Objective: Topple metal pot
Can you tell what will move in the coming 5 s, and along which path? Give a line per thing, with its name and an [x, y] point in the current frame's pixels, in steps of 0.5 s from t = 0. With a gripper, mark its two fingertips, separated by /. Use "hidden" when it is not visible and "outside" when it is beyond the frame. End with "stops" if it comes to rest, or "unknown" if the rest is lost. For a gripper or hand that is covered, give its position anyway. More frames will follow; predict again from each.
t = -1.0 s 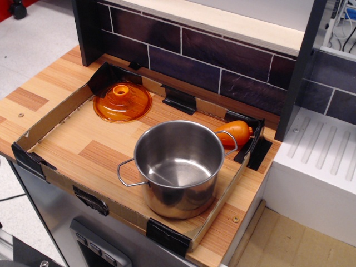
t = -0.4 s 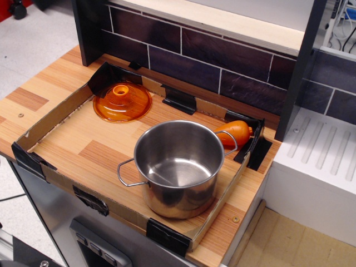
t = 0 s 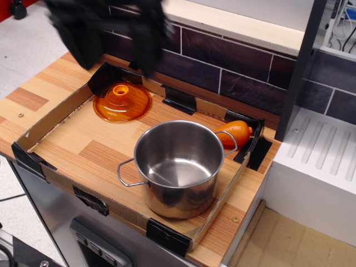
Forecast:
metal pot: [179, 168] [179, 168] [179, 168] [180, 169] [182, 170] [179, 164] [152, 125] [125, 86] [122, 100] [127, 110] [132, 116]
black robot gripper: [87, 68]/[149, 76] [98, 97]/[153, 105] [110, 125]/[158, 135] [120, 142]/[157, 151] [130, 152]/[152, 157] [134, 150]/[144, 154] [117, 107]/[125, 112] [99, 64]/[107, 70] [97, 85]/[105, 91] [88, 107]/[103, 116] [65, 118]/[101, 140]

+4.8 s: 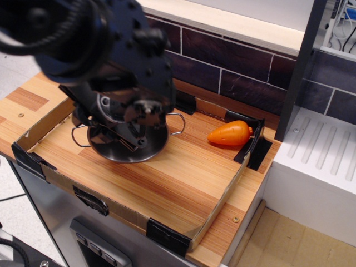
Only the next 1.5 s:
metal pot: [129, 115] [137, 117] [144, 117] [151, 116]
black robot gripper: [78, 122]/[100, 135] [53, 113]/[102, 145] outside outside

